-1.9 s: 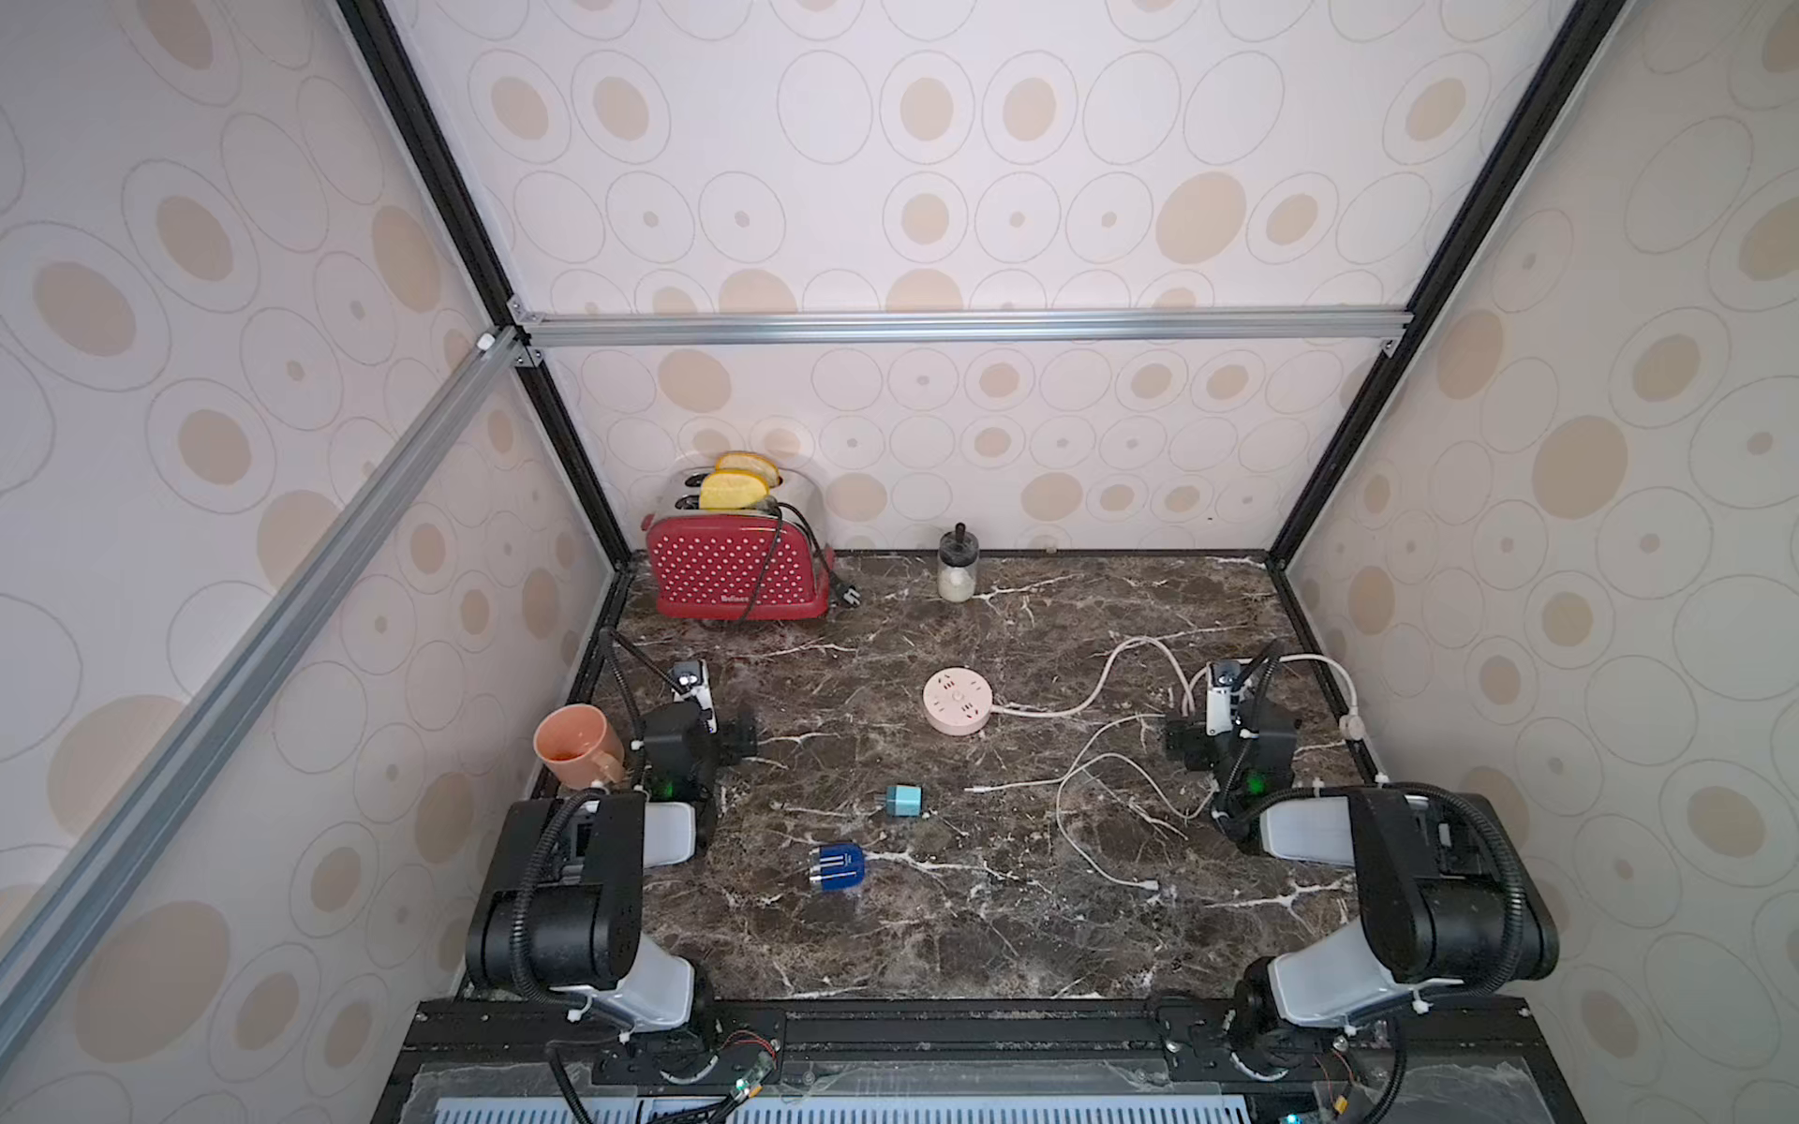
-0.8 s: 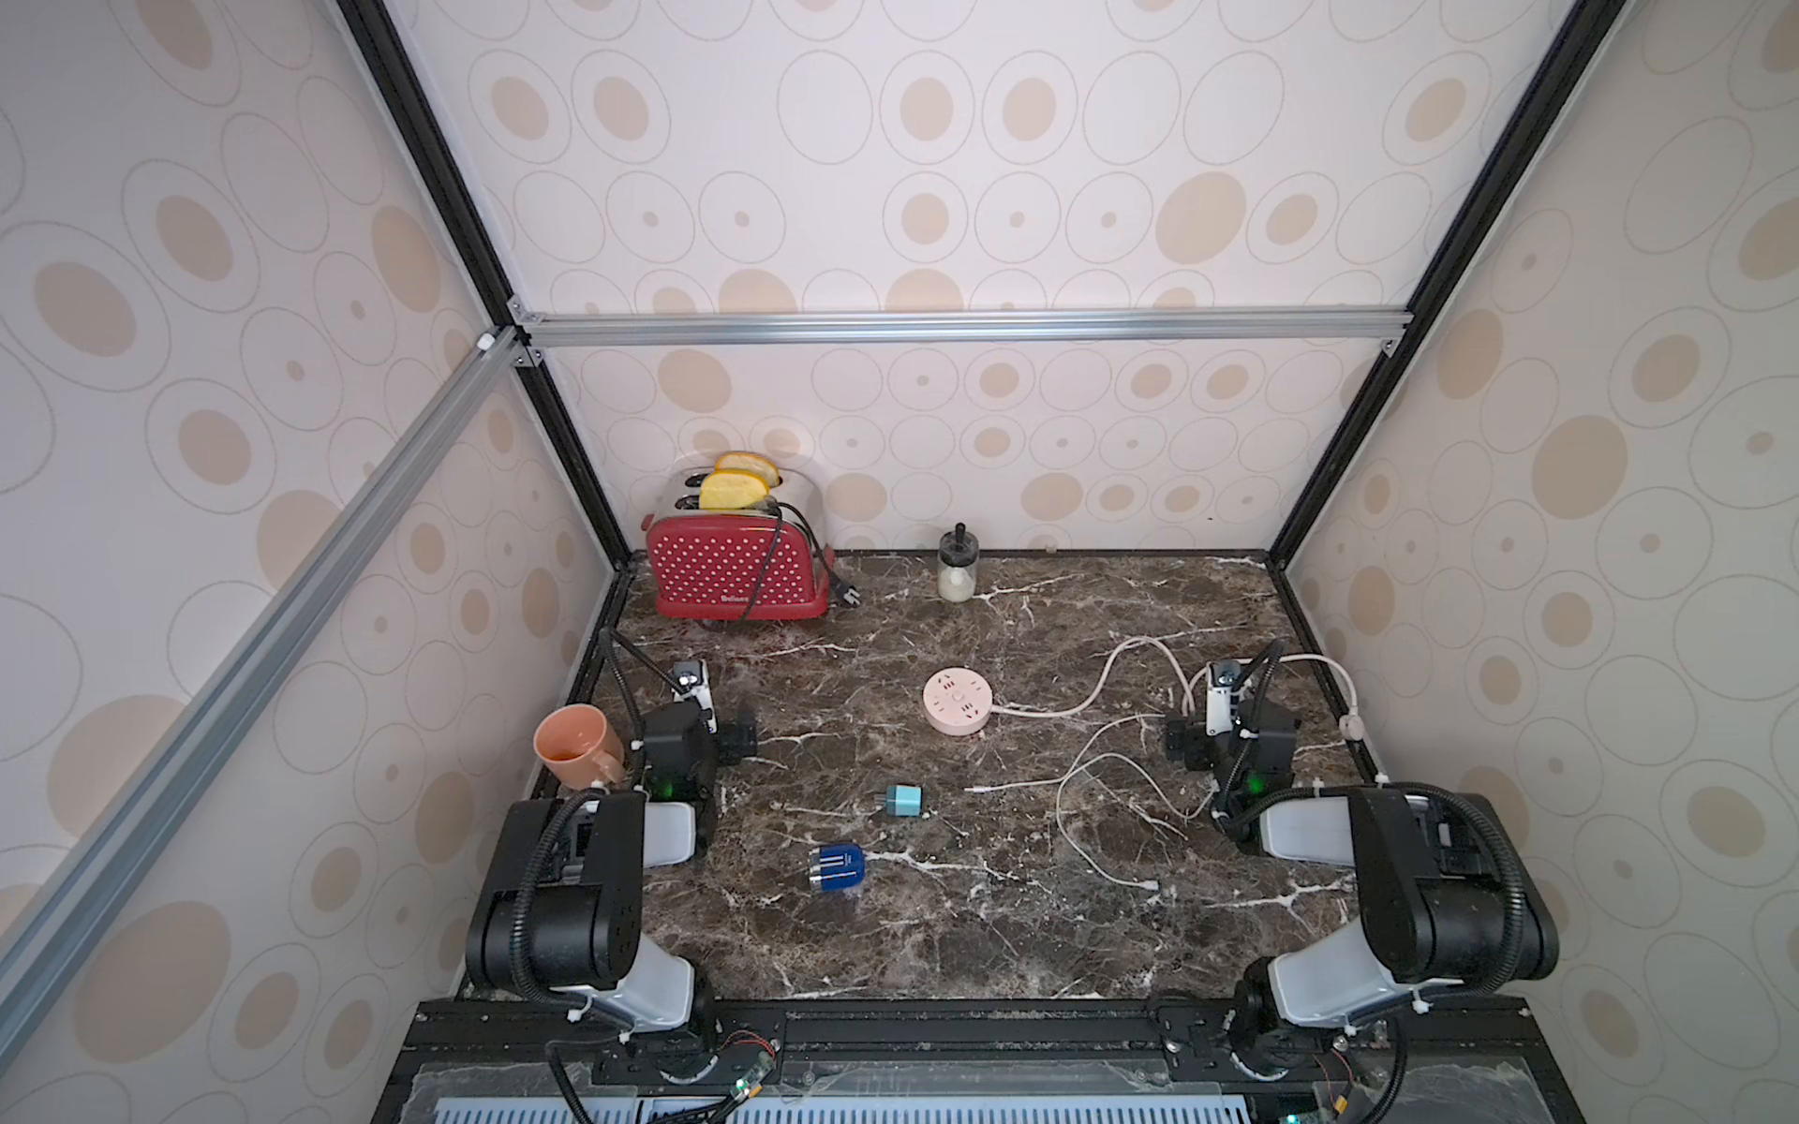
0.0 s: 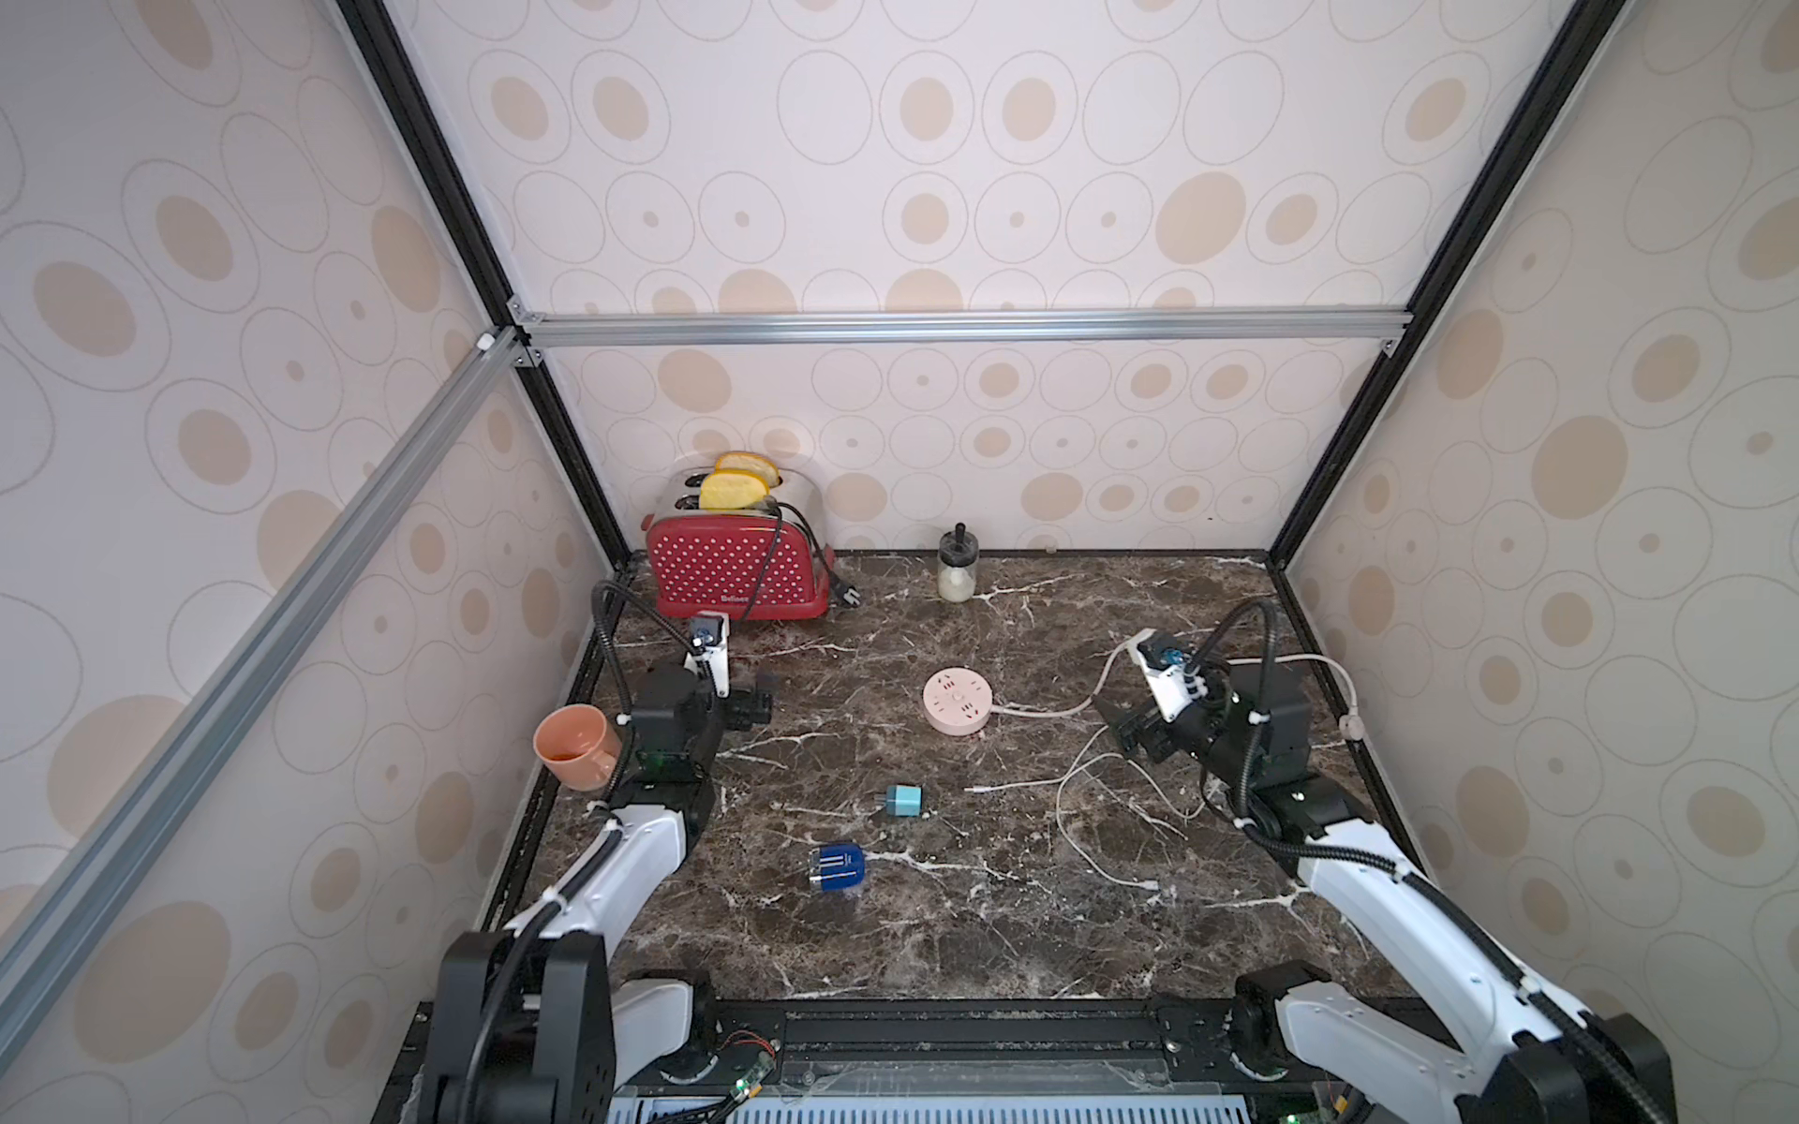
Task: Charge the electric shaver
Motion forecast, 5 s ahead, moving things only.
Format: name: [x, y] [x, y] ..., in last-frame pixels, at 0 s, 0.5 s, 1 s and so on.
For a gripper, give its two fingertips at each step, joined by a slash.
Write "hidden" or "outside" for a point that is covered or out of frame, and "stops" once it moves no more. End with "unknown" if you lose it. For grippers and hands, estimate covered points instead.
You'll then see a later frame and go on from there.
left gripper: [773, 714]/[773, 691] [783, 750]/[793, 722] [793, 787]/[812, 753] [801, 787]/[822, 753] [852, 795]/[875, 762] [909, 796]/[931, 767] [919, 797]/[946, 769] stops
right gripper: [1121, 756]/[1110, 728] [1068, 778]/[1061, 752] [1015, 801]/[1012, 776] [1021, 793]/[1020, 778] [1027, 775]/[1027, 764] [1029, 772]/[1029, 761] [1027, 773]/[1027, 762] stops

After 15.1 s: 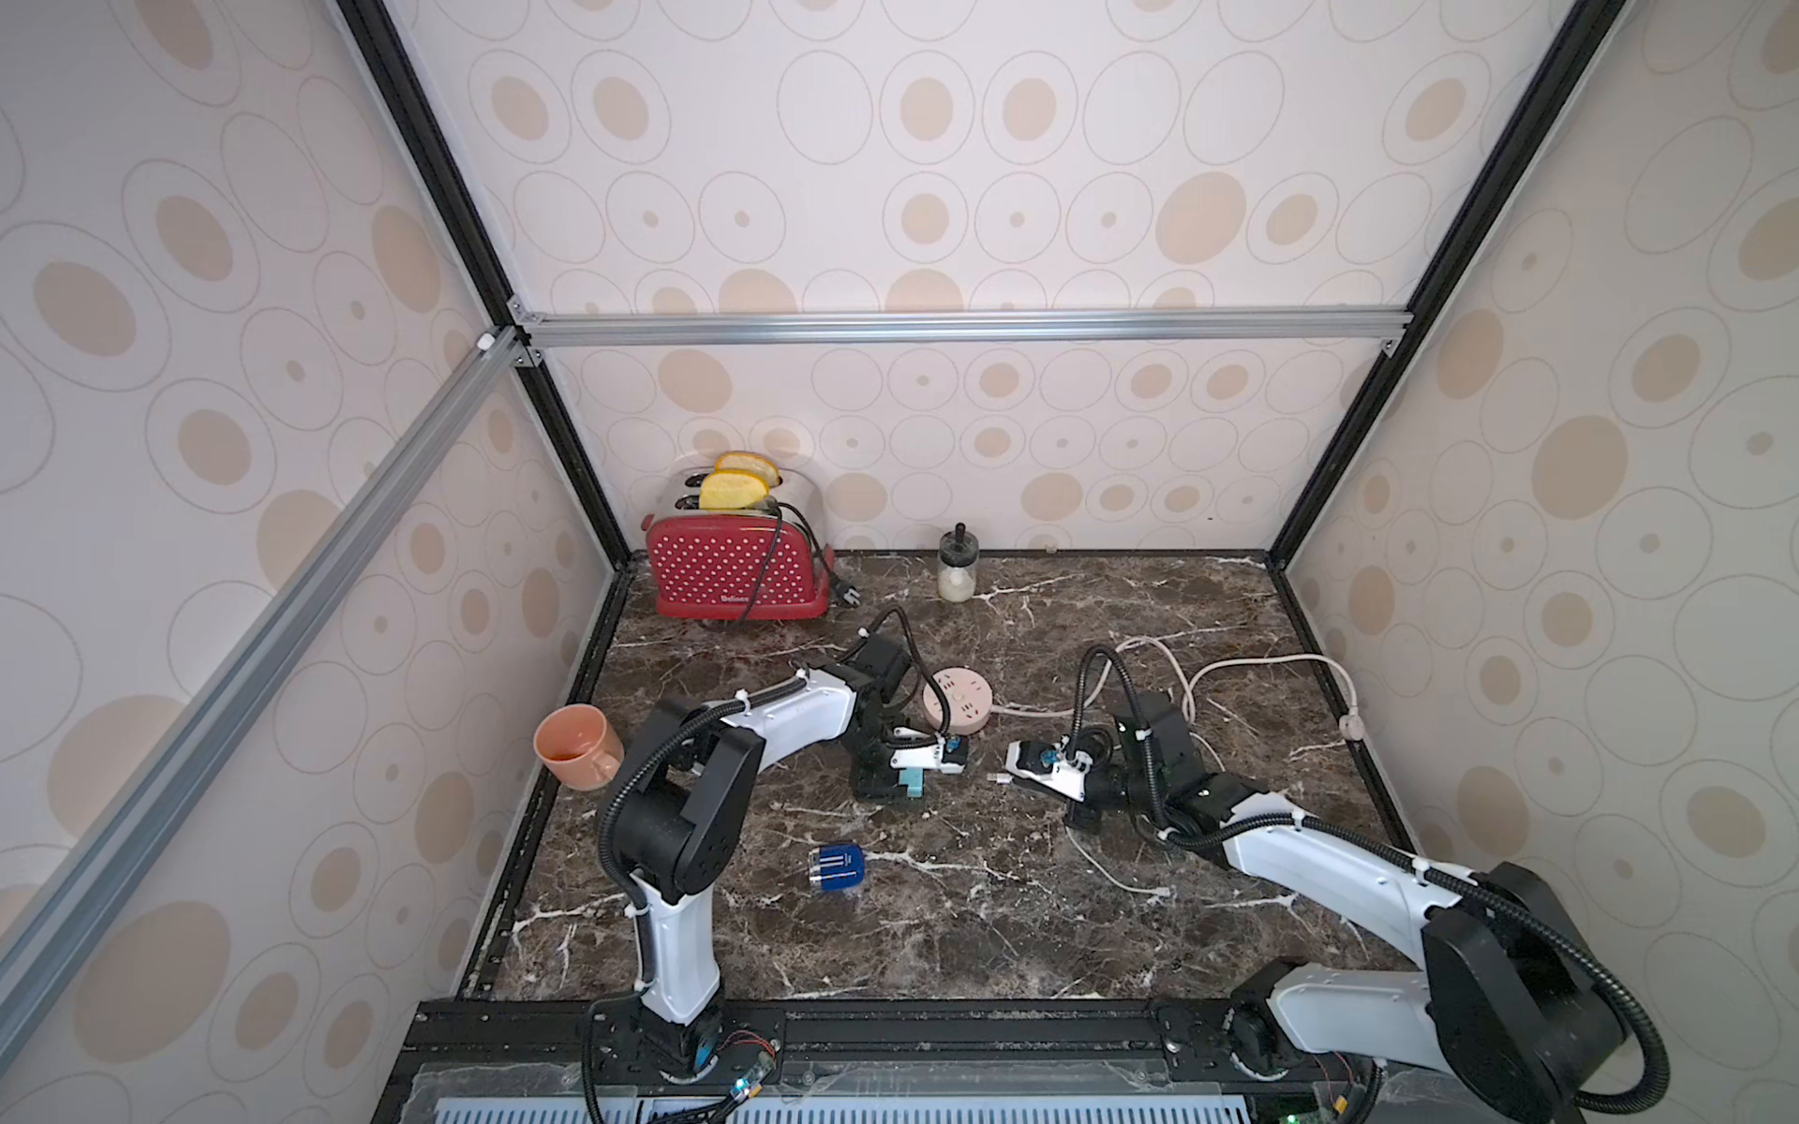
right gripper: [1020, 787]/[1020, 776] [1009, 786]/[1009, 775] [1006, 782]/[1006, 771] [994, 789]/[994, 778] [985, 788]/[985, 776] [979, 787]/[979, 776] [975, 786]/[975, 775] [967, 776]/[967, 764] [963, 776]/[962, 763] [984, 778]/[967, 750] [979, 773]/[964, 745]

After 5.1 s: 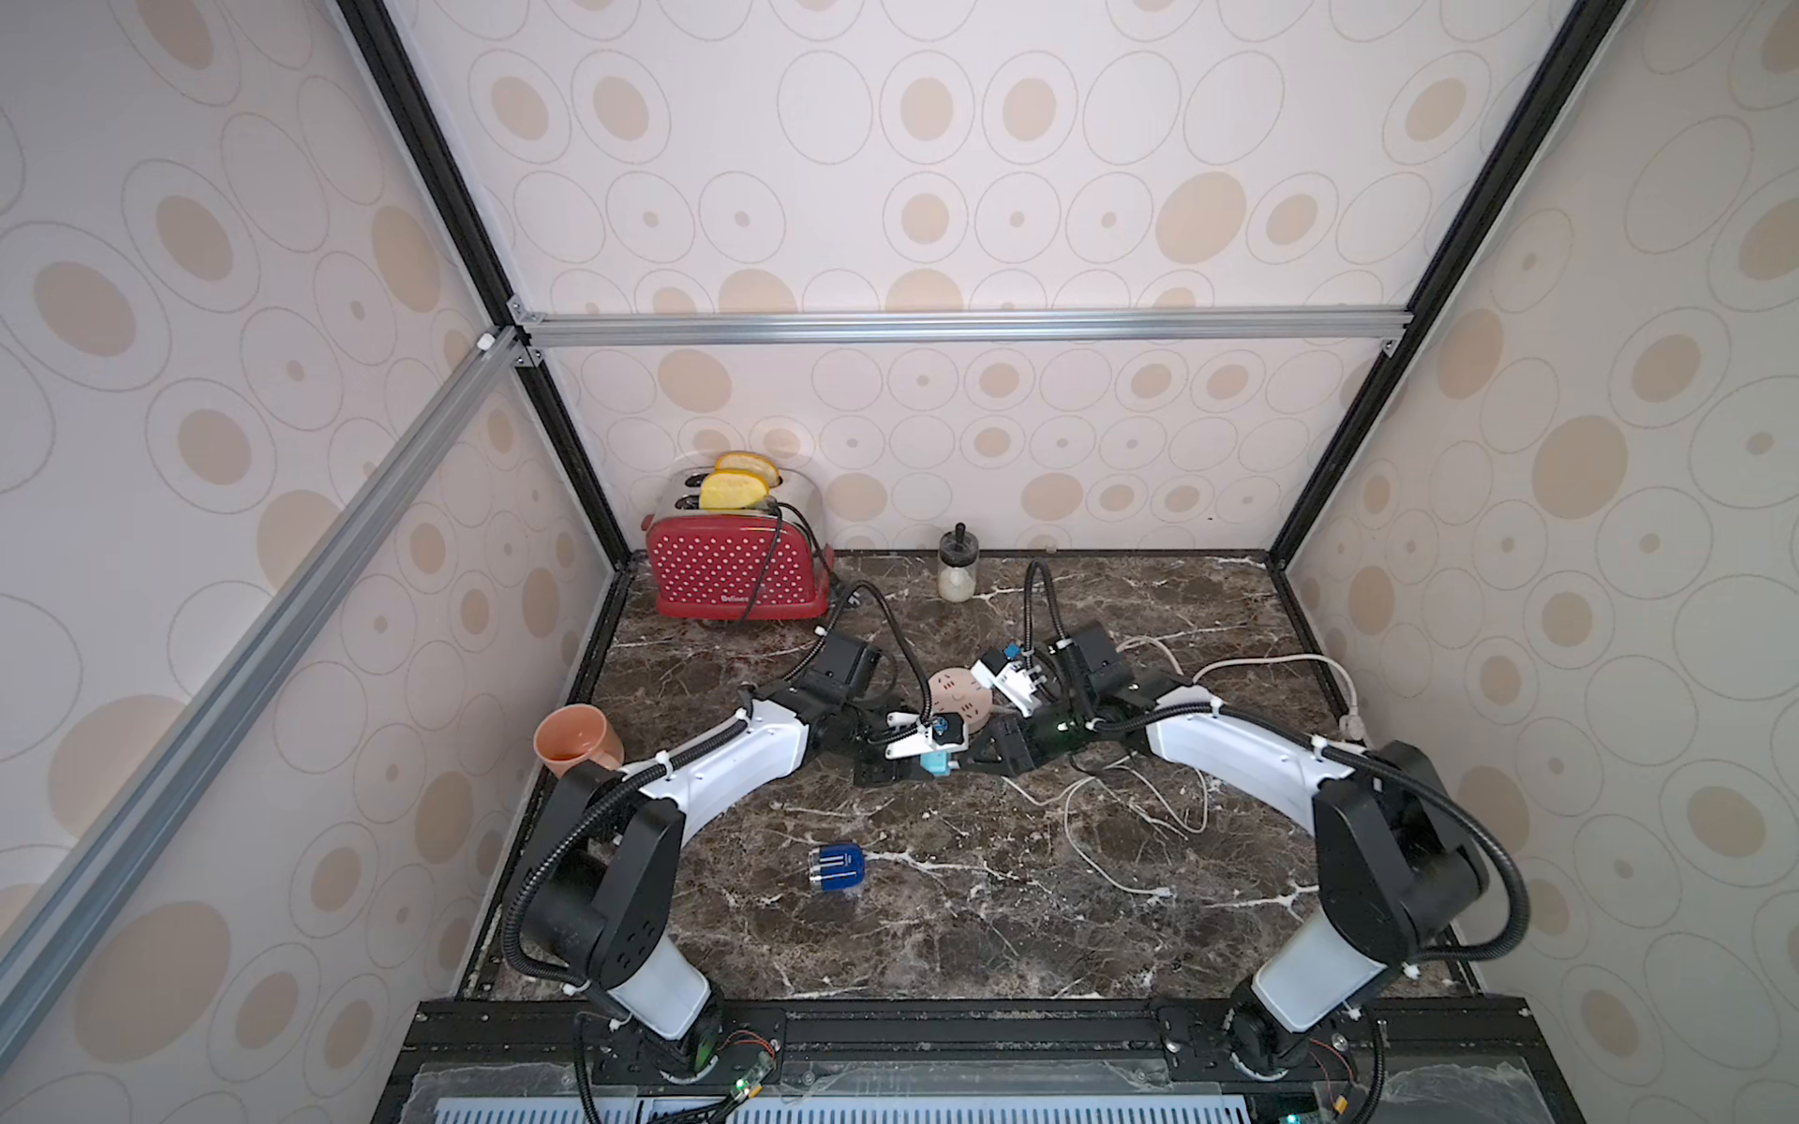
teal charger plug: [933, 759] [936, 742] [936, 738] [937, 739] [948, 732] [970, 716] [985, 704] [976, 691] stops
white charging cable: [1107, 801] [1107, 798] [1097, 789] [1087, 781] [1086, 776] [1088, 769] [1088, 762] [1084, 755] [1076, 746] stops
left gripper: [925, 776]/[933, 745] [928, 759]/[933, 731] [929, 755]/[935, 726] [930, 756]/[936, 728] [908, 768]/[918, 738] [856, 799]/[878, 765] [837, 815]/[870, 783] [832, 810]/[862, 776] [826, 799]/[854, 765] stops
right gripper: [978, 773]/[964, 745] [964, 776]/[959, 742] [952, 761]/[950, 732] [943, 750]/[943, 725] [951, 741]/[948, 719] [976, 727]/[964, 704] [990, 717]/[977, 694] [983, 704]/[971, 683] stops

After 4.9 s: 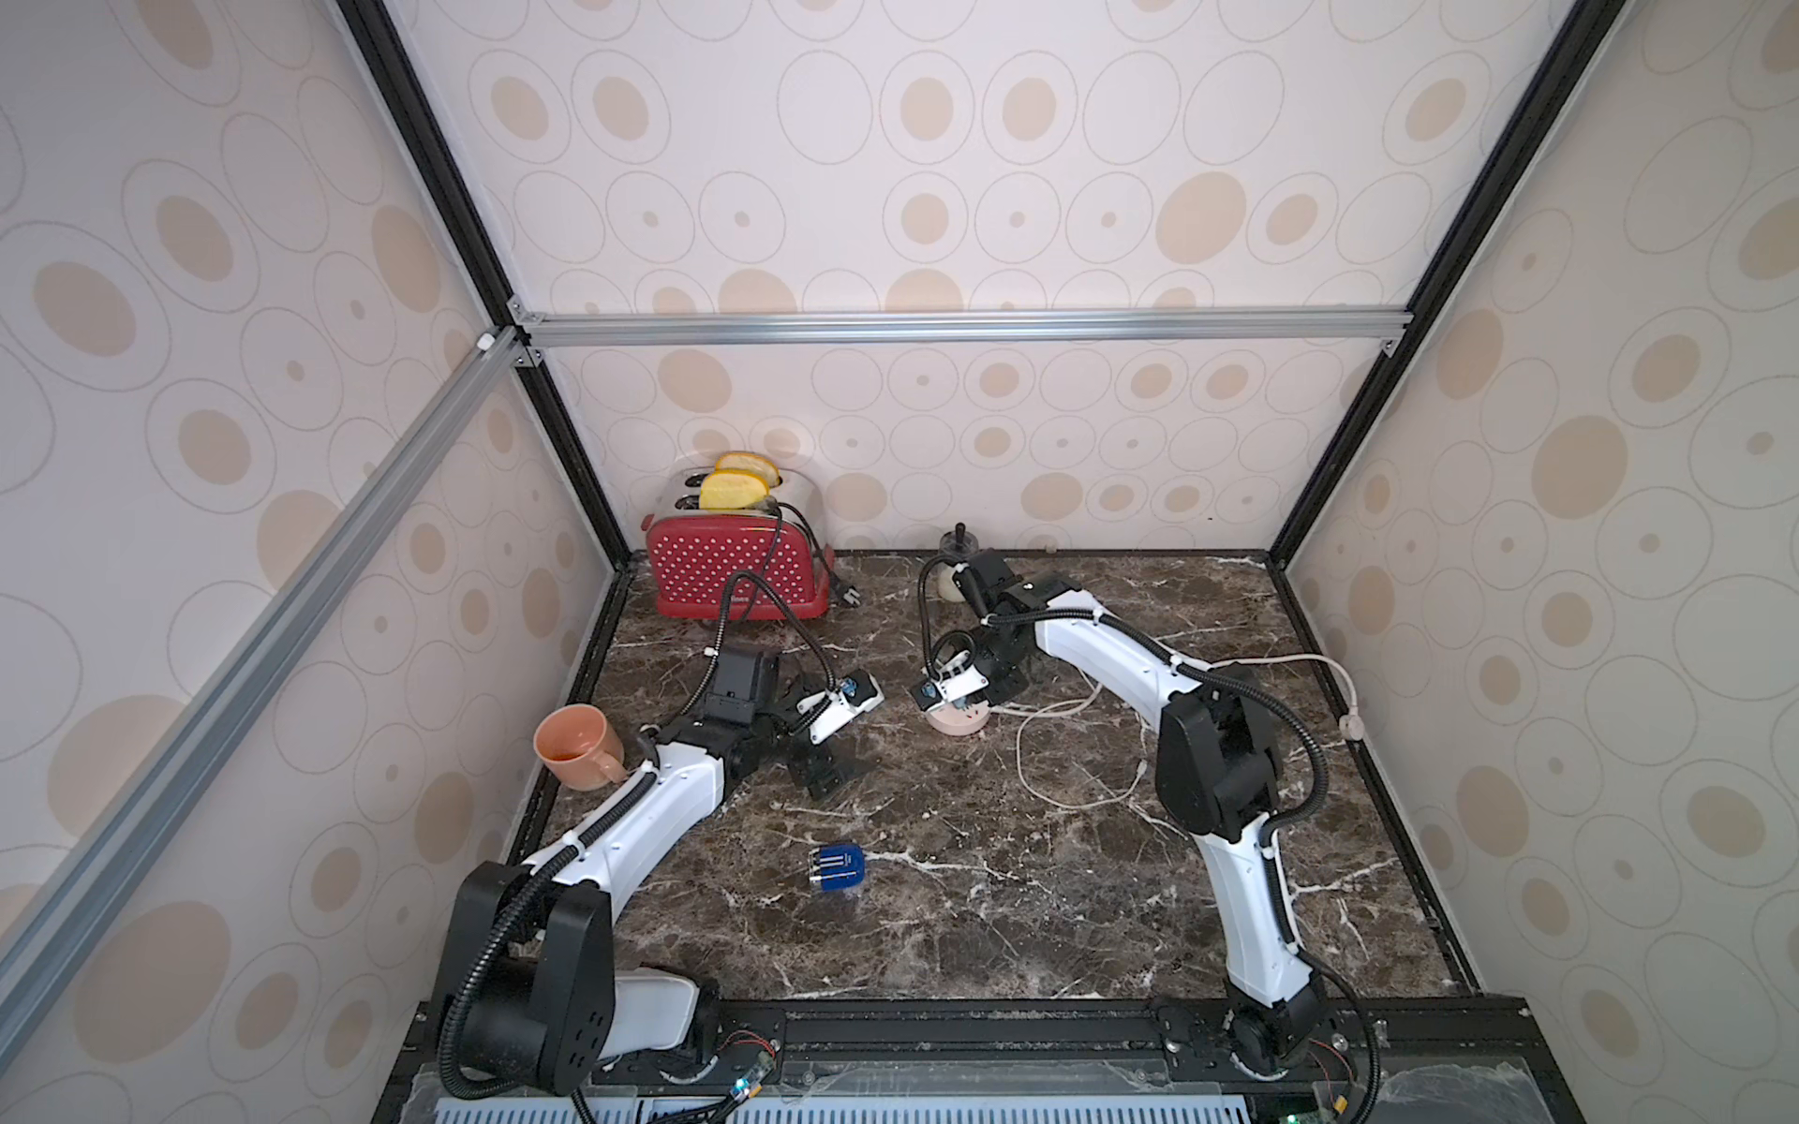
left gripper: [824, 795]/[852, 762] [824, 795]/[852, 762] [823, 796]/[851, 763] [819, 804]/[847, 770] [818, 809]/[846, 776] [818, 809]/[846, 776] [819, 808]/[847, 775] [833, 796]/[863, 765] [860, 791]/[891, 758] [874, 786]/[905, 752] [877, 778]/[908, 742]
right gripper: [975, 705]/[959, 688] [981, 711]/[964, 694] [964, 697]/[947, 680] [962, 695]/[947, 676] [964, 711]/[953, 687] [959, 745]/[959, 706] [974, 751]/[974, 712] [1074, 770]/[1074, 728] [1109, 783]/[1107, 752] stops

